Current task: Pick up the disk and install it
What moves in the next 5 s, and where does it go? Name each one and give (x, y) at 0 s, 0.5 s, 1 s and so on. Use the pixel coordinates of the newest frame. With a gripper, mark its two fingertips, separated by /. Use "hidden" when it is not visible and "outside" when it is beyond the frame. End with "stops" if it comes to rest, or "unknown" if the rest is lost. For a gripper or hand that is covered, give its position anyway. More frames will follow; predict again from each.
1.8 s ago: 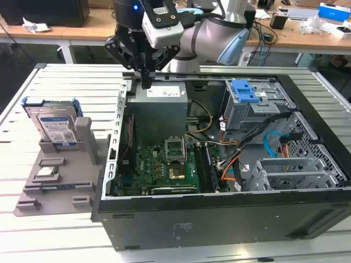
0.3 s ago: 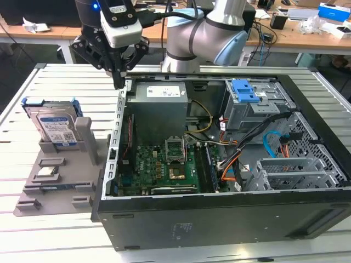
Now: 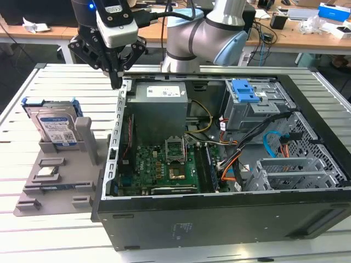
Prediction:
black two-finger gripper: (115, 89)/(119, 88) (109, 89)/(114, 88) (106, 89)/(110, 88) (101, 89)/(105, 88) (95, 89)/(100, 88) (90, 89)/(94, 88) (86, 89)/(90, 88) (83, 89)/(88, 88) (81, 89)/(85, 88) (77, 89)/(82, 88) (74, 89)/(79, 88)

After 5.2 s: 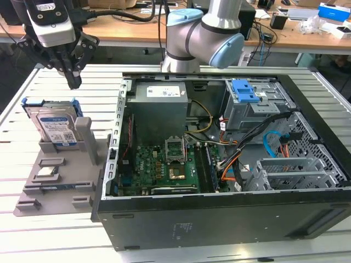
black two-finger gripper: (73, 89)/(77, 88) (69, 89)/(73, 88) (64, 89)/(69, 88) (60, 89)/(64, 88) (55, 89)/(59, 88) (50, 89)/(54, 88) (45, 89)/(49, 88) (41, 89)/(45, 88) (36, 89)/(40, 88) (32, 89)/(36, 88) (28, 89)/(32, 88)

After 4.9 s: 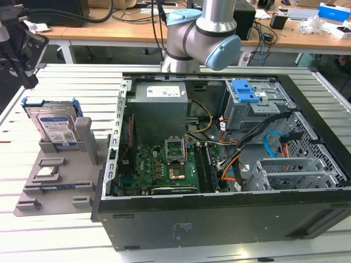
black two-finger gripper: (29, 89)/(33, 88) (25, 89)/(29, 88) (22, 89)/(26, 88) (21, 88)/(25, 87) stops

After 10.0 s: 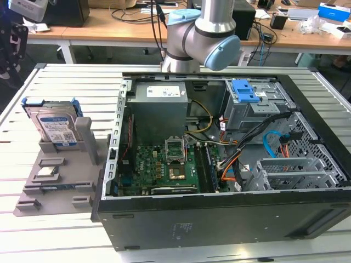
black two-finger gripper: (19, 88)/(22, 85) (18, 88)/(22, 85) (18, 88)/(21, 85) (18, 88)/(21, 85) (18, 89)/(21, 85) (15, 90)/(22, 82) (14, 91)/(24, 79) (15, 90)/(27, 76) (16, 89)/(29, 73) (17, 88)/(31, 72) (19, 87)/(32, 71)

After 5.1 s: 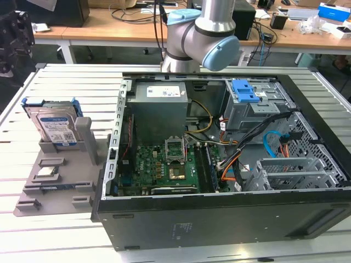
black two-finger gripper: (19, 87)/(32, 71) (20, 87)/(33, 72) (20, 88)/(33, 72) (21, 89)/(34, 74) (22, 90)/(34, 75) (24, 92)/(35, 78) (25, 95)/(36, 80) (26, 97)/(37, 82) (28, 99)/(38, 84) (29, 101)/(38, 86) (31, 104)/(40, 89)

